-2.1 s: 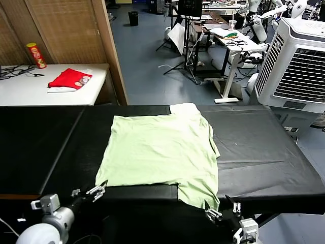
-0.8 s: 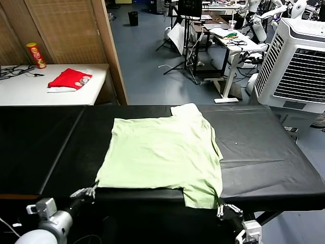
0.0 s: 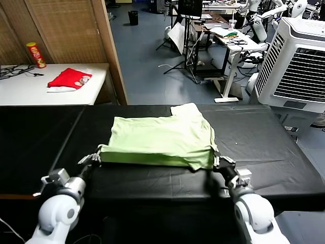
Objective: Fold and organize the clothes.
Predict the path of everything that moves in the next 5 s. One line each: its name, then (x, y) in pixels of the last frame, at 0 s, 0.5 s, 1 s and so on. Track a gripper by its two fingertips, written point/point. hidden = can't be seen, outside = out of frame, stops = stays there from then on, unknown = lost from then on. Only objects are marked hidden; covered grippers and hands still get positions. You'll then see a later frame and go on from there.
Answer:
light green shirt: (163, 139) (163, 138) (163, 139) (163, 139) (164, 146) (165, 155) stops
robot's left gripper: (100, 147)/(102, 146) (102, 146)/(107, 145) (97, 154)/(113, 151) (103, 158)/(109, 157) (100, 163)/(101, 163) (96, 179)/(98, 179) (84, 176)/(105, 177) (93, 136)/(111, 134) (100, 131)/(116, 128) (106, 137)/(121, 134) (113, 136)/(116, 135)
robot's right gripper: (209, 146)/(208, 146) (209, 144)/(202, 145) (218, 154)/(201, 158) (211, 162)/(206, 163) (215, 170)/(213, 170) (221, 183)/(212, 185) (234, 161)/(213, 165) (227, 123)/(209, 126) (215, 116)/(199, 118) (210, 117)/(195, 118) (200, 120)/(198, 120)

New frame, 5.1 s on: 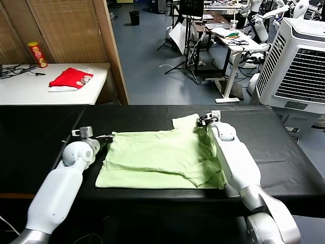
light green shirt: (164, 157) (164, 157) (161, 161) (159, 165) (156, 170) stops
robot's left gripper: (114, 135)/(115, 135) (111, 130)/(112, 130) (104, 139)/(106, 139) (96, 155)/(97, 155) (90, 171)/(99, 171) (82, 164)/(101, 162) (95, 159)/(111, 155) (103, 157)/(112, 154) (102, 154)/(104, 153) (92, 153)/(104, 150) (92, 169)/(109, 165)
robot's right gripper: (199, 119)/(198, 119) (203, 112)/(202, 112) (215, 126)/(213, 126) (214, 153)/(213, 153) (218, 163)/(212, 165) (224, 143)/(205, 147) (213, 139)/(196, 142) (209, 142)/(196, 144) (204, 144)/(202, 144) (215, 142)/(200, 144) (221, 143)/(202, 146)

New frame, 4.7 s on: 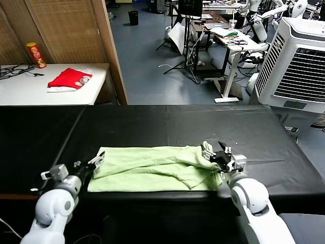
light green shirt: (155, 169) (156, 169) (147, 168) (136, 166) (136, 165) (145, 165) (145, 166) (145, 166) (145, 166) (145, 166) (139, 165)
robot's left gripper: (89, 158)/(105, 153) (94, 170)/(109, 167) (100, 168)/(102, 168) (64, 156)/(66, 156) (122, 160)/(123, 160) (157, 160)/(159, 160) (157, 154)/(175, 155) (115, 144)/(134, 146) (111, 154)/(129, 153) (112, 164)/(124, 157) (117, 162)/(118, 161)
robot's right gripper: (219, 142)/(201, 145) (222, 141)/(203, 145) (226, 139)/(206, 142) (230, 141)/(210, 143) (236, 147)/(215, 149) (232, 149)/(212, 151) (214, 149)/(195, 153) (179, 148)/(163, 158) (186, 147)/(169, 155) (193, 145)/(175, 152) (195, 144)/(176, 151)

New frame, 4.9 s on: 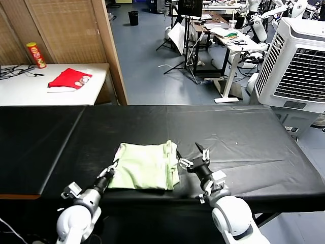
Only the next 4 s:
light green shirt: (145, 166) (116, 160) (109, 157) (102, 155) (138, 165) (138, 165) (143, 164) (148, 163) (153, 162)
robot's left gripper: (119, 162)/(121, 161) (93, 153)/(95, 153) (53, 133)/(55, 134) (114, 148)/(116, 149) (151, 151)/(162, 153) (137, 149)/(157, 153) (129, 150)/(148, 154) (116, 156)/(136, 158) (103, 171)/(124, 172)
robot's right gripper: (194, 144)/(176, 151) (199, 146)/(180, 152) (199, 147)/(180, 153) (206, 152)/(187, 158) (194, 159)/(176, 165) (176, 166)/(160, 168) (171, 166)/(169, 166) (189, 153)/(183, 155) (226, 162)/(205, 167)

